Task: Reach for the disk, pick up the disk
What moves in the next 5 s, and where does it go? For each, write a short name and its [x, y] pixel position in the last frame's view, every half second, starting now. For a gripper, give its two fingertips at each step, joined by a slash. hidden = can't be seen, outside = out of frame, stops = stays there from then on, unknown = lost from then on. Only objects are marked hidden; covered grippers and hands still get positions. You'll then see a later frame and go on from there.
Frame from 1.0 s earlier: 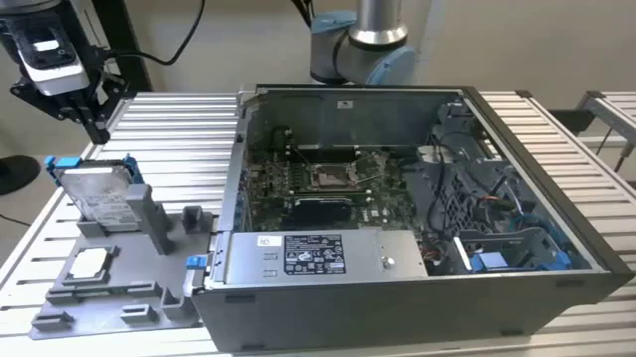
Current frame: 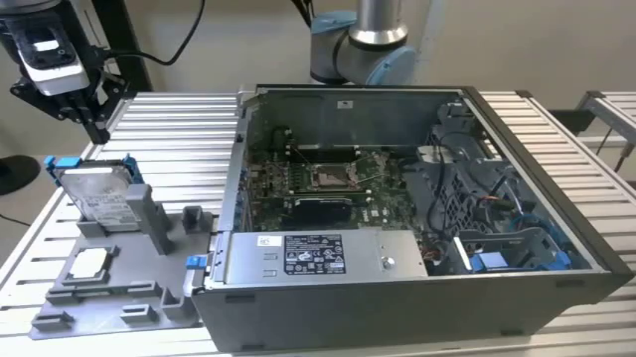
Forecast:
gripper: [106, 141]/[106, 141] [104, 141]/[104, 141] [96, 142]/[96, 142] [85, 145]/[85, 145] [76, 149]/[76, 149] [73, 153]/[73, 153] [71, 153]/[71, 153] [66, 154]/[66, 154] stops

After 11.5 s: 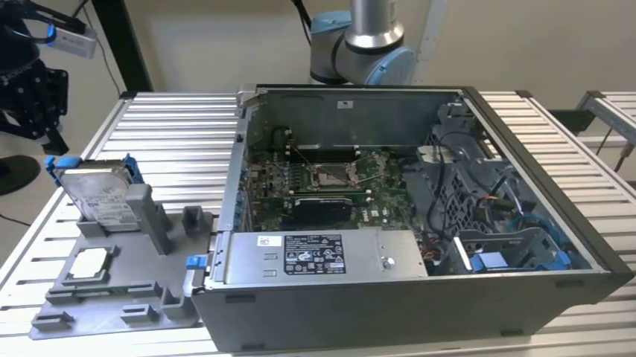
gripper: [62, 154]/[62, 154] [62, 154]/[62, 154] [62, 154]/[62, 154] [67, 142]/[52, 161] [74, 127]/[38, 169] [74, 127]/[38, 169] [74, 127]/[38, 169] [76, 130]/[42, 172] [79, 135]/[46, 177] [81, 139]/[51, 182] [82, 141]/[55, 184]

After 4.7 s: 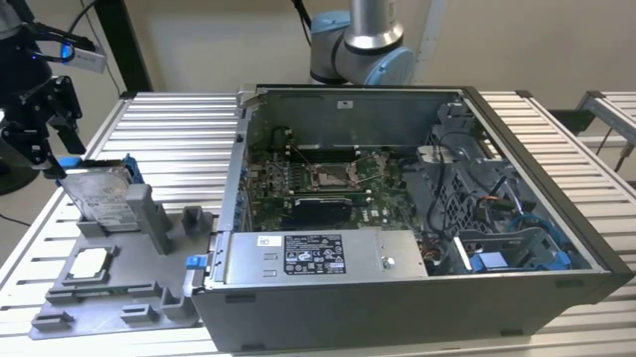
gripper: [81, 140]/[53, 183] [83, 142]/[56, 184] [86, 143]/[60, 185] [88, 146]/[63, 188] [90, 149]/[66, 191] [93, 153]/[69, 194] [95, 157]/[72, 198] [96, 160]/[74, 202] [98, 164]/[76, 205] stops

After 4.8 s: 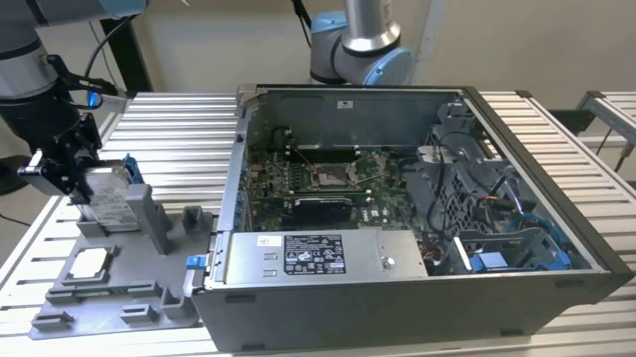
hard disk in blue caddy: [105, 194] [105, 194] [105, 194] [107, 193] [107, 192] [107, 192] [107, 191] [106, 189] [104, 186] [103, 184] [101, 181]
gripper: [100, 167]/[78, 208] [100, 167]/[79, 208] [100, 167]/[78, 208] [93, 192]/[93, 192] [93, 192]/[93, 192] [93, 192]/[93, 192] [92, 191]/[92, 191] [91, 189]/[91, 189] [89, 188]/[89, 188] [88, 186]/[88, 186] [86, 183]/[86, 183]

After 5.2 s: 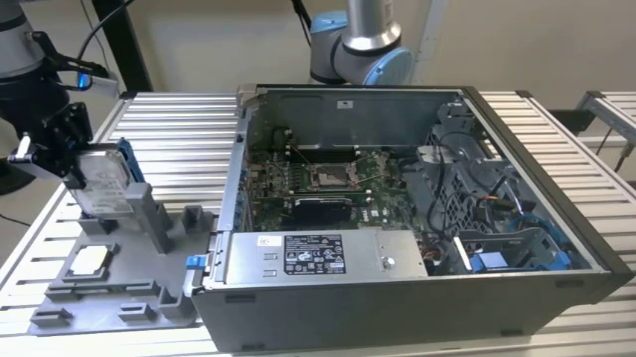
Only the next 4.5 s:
hard disk in blue caddy: [100, 180] [99, 178] [98, 175] [96, 173] [95, 170] [94, 168] [93, 165] [91, 163] [90, 161] [88, 159]
gripper: [85, 181]/[85, 181] [83, 178]/[83, 178] [82, 175]/[82, 175] [80, 172]/[80, 172] [78, 170]/[78, 170] [76, 167]/[76, 167] [75, 164]/[75, 164] [73, 162]/[73, 162] [71, 159]/[71, 159] [70, 156]/[70, 156]

